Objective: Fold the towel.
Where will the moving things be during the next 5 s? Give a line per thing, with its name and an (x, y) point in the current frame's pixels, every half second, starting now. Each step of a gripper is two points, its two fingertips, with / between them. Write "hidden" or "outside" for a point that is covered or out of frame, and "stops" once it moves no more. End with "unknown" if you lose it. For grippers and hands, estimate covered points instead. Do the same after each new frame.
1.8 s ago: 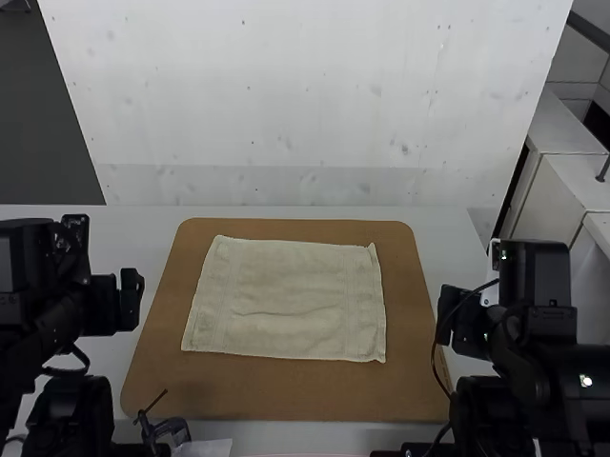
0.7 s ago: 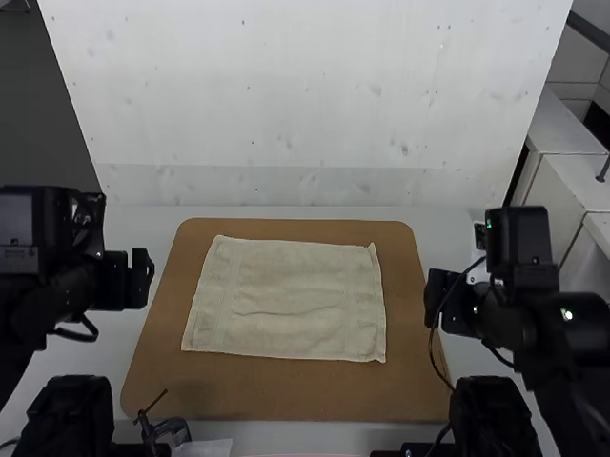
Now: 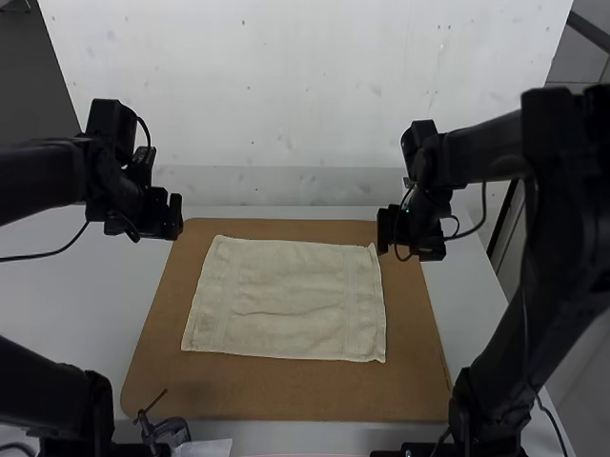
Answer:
beige towel: (288, 299) (288, 299) (288, 299) (288, 299) (288, 299) (289, 296) (293, 288) (295, 271) (294, 272) (294, 286) (293, 302)
left gripper: (134, 234)/(178, 234) (136, 234)/(180, 234) (141, 239)/(183, 239) (161, 244)/(198, 246) (185, 245)/(216, 250) (202, 244)/(225, 248) (212, 239)/(224, 241) (217, 219)/(222, 219) (210, 229)/(214, 229) (203, 262)/(208, 262) (193, 294)/(198, 294)
right gripper: (379, 253)/(422, 258) (366, 253)/(405, 257) (362, 257)/(383, 257) (363, 259)/(370, 258) (363, 259)/(368, 258) (364, 253)/(369, 252) (366, 236)/(371, 236) (367, 223)/(372, 223) (368, 228)/(373, 228) (377, 264)/(382, 264) (386, 294)/(391, 294)

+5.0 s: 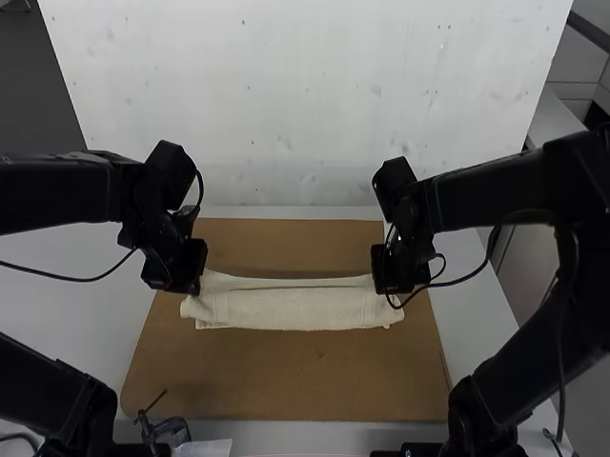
beige towel: (293, 302) (292, 303) (292, 298) (292, 299) (293, 303) (293, 304) (293, 304) (291, 304) (321, 298) (373, 289) (362, 285)
left gripper: (193, 294)/(198, 294) (195, 298)/(200, 298) (203, 282)/(209, 282) (206, 282)/(214, 281) (182, 273)/(213, 275) (166, 252)/(203, 250) (160, 253)/(199, 250) (158, 255)/(197, 252) (155, 256)/(195, 253) (150, 249)/(193, 246) (150, 250)/(193, 247)
right gripper: (386, 294)/(391, 294) (383, 295)/(388, 295) (376, 288)/(380, 288) (373, 288)/(380, 288) (367, 282)/(395, 284) (364, 285)/(400, 292) (366, 300)/(396, 306) (369, 301)/(387, 303) (400, 294)/(412, 293) (449, 274)/(460, 275) (381, 266)/(392, 265)

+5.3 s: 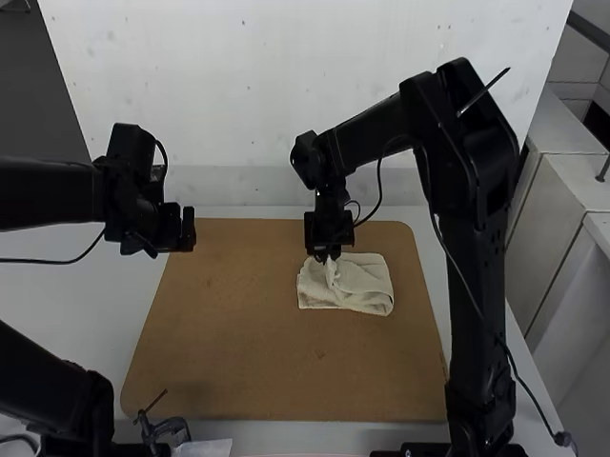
left gripper: (150, 251)/(193, 248) (152, 254)/(194, 251) (152, 255)/(194, 252) (152, 257)/(194, 254) (152, 263)/(193, 260) (151, 262)/(193, 260) (145, 256)/(189, 254) (135, 239)/(182, 237) (128, 241)/(179, 239) (117, 235)/(172, 232) (100, 235)/(154, 226)
right gripper: (323, 263)/(334, 260) (309, 258)/(320, 255) (312, 255)/(320, 254) (312, 258)/(318, 257) (301, 277)/(307, 275) (291, 282)/(303, 278) (291, 264)/(326, 259) (335, 217)/(380, 222) (396, 243)/(448, 250) (448, 257)/(501, 268) (465, 268)/(520, 280)

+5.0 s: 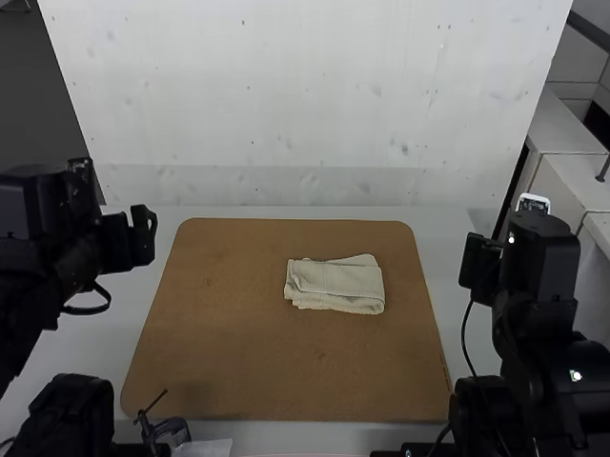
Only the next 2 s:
left gripper: (100, 235)/(154, 226) (78, 266)/(134, 256) (82, 298)/(139, 297) stops
right gripper: (465, 268)/(520, 280) (464, 275)/(520, 286) (460, 298)/(516, 307) (443, 311)/(498, 321) (436, 300)/(492, 309)

